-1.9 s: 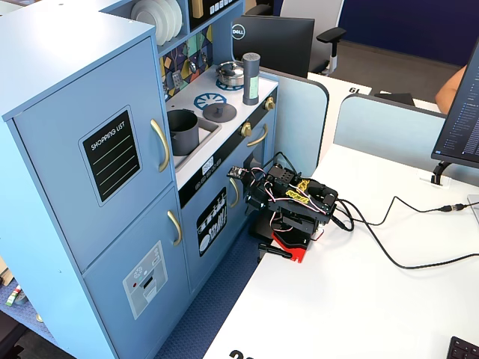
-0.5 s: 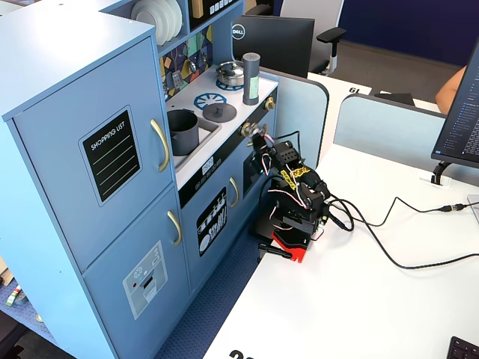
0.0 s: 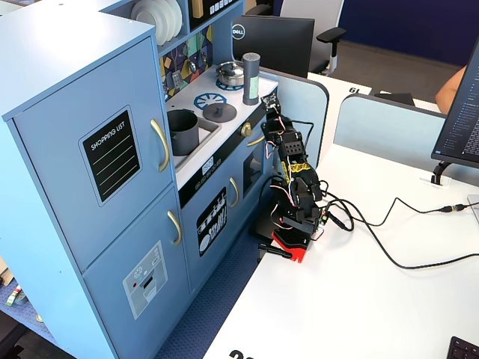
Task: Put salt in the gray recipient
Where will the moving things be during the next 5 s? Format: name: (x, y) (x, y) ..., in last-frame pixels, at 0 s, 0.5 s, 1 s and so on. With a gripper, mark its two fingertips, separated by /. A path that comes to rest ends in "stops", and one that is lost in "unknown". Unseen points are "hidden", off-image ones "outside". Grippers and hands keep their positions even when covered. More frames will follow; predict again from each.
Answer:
gray salt shaker: (251, 79) (251, 79) (251, 79) (251, 79) (251, 79) (248, 79) (235, 77) (221, 74) (206, 74) (187, 78) (180, 86)
black robot gripper: (262, 126)/(266, 129) (252, 99)/(267, 102) (243, 93)/(267, 92) (237, 84)/(261, 83) (233, 79)/(257, 77) (228, 75)/(252, 74) (216, 72)/(238, 72) (205, 70)/(224, 70) (191, 68)/(209, 69) (171, 71)/(189, 74) (166, 83)/(183, 81)

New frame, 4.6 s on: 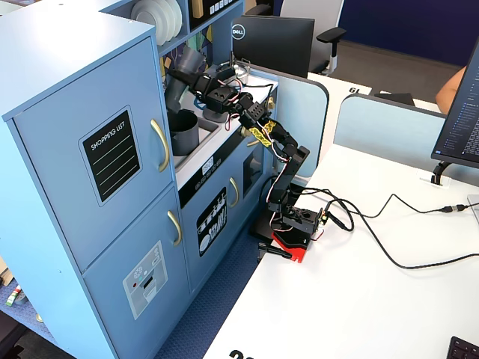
gray salt shaker: (183, 79) (180, 88) (177, 97) (176, 98) (175, 94) (174, 90) (166, 84) (171, 97) (194, 82) (216, 67) (239, 52)
black robot gripper: (167, 71)/(186, 76) (166, 86)/(182, 82) (166, 101)/(178, 88) (165, 105)/(176, 88) (164, 101)/(176, 83) (163, 97)/(175, 78) (156, 89)/(165, 70) (161, 103)/(171, 85) (183, 82)/(195, 72) (204, 61)/(220, 59) (226, 40)/(244, 46)

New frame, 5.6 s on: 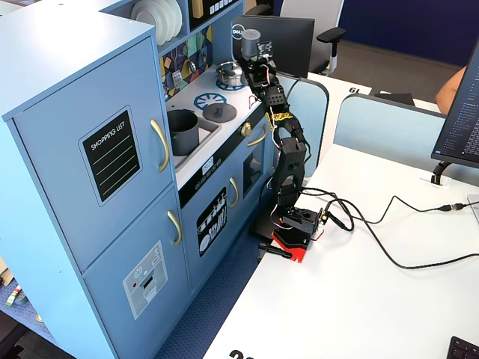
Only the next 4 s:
gray salt shaker: (250, 58) (242, 71) (243, 77) (245, 79) stops
black robot gripper: (237, 57)/(254, 55) (231, 70)/(248, 67) (230, 76)/(248, 73) (229, 79)/(250, 75) (231, 86)/(256, 79) (243, 121)/(257, 119) (240, 173)/(245, 175) (239, 201)/(243, 204) (245, 210)/(247, 211)

